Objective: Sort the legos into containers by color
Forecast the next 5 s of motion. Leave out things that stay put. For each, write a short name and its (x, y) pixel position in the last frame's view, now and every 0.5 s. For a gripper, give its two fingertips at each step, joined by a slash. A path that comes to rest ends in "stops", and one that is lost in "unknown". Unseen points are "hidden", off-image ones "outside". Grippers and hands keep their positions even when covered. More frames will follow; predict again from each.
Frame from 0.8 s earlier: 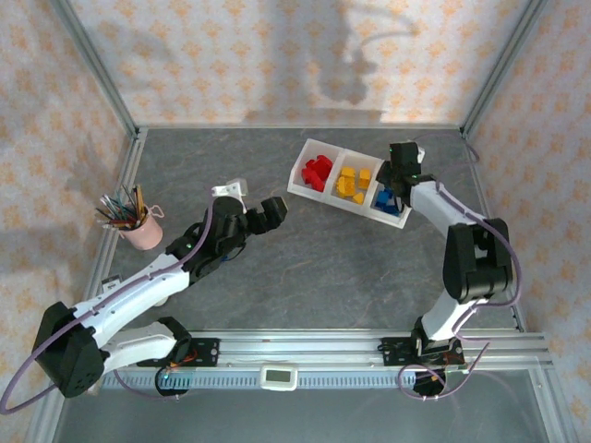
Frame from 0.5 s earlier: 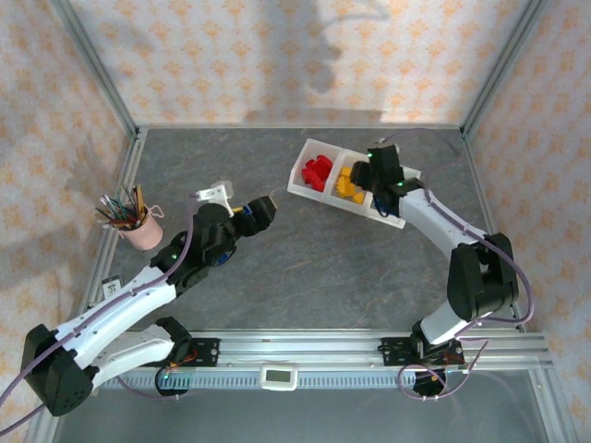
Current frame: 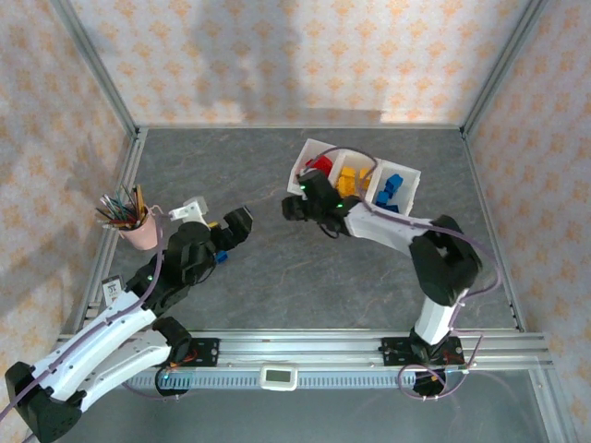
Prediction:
robot's left gripper: (217, 223)/(244, 211) (197, 233)/(223, 217) (194, 234)/(221, 218) (195, 235)/(222, 218) (203, 231)/(231, 217) (237, 225)/(264, 215) (268, 218)/(295, 211) (268, 215)/(295, 209) (259, 210)/(286, 203) (221, 224)/(249, 212) (181, 245)/(209, 226)
robot's right gripper: (288, 206)/(308, 203) (240, 213)/(260, 205) (238, 215)/(255, 207) (243, 211)/(251, 207) (261, 201)/(269, 198) (343, 191)/(352, 193) (384, 191)/(392, 194) (381, 184)/(394, 190) (377, 170)/(391, 176) (295, 211)/(315, 209) (227, 256)/(248, 246)

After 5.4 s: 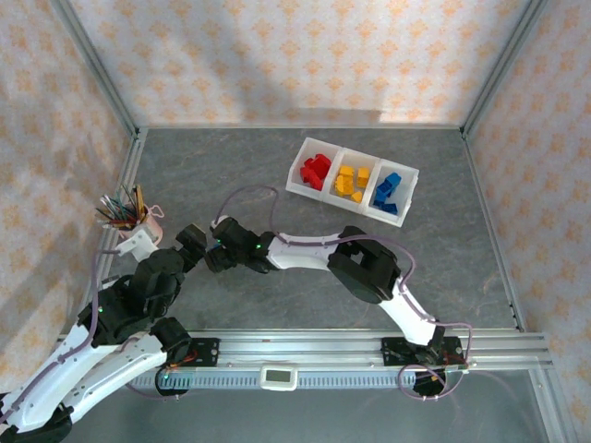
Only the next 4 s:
robot's left gripper: (168, 250)/(194, 228) (167, 250)/(193, 229) (177, 242)/(204, 223) (212, 223)/(242, 211) (240, 216)/(269, 207) (241, 212)/(270, 203) (219, 203)/(248, 190) (153, 219)/(184, 204) (165, 208)/(198, 200)
robot's right gripper: (211, 259)/(231, 247) (214, 255)/(224, 248) (234, 245)/(242, 241) (314, 207)/(323, 207) (387, 180)/(396, 184) (383, 168)/(396, 174) (410, 161)/(439, 179) (425, 217)/(453, 234) (412, 198)/(442, 209)

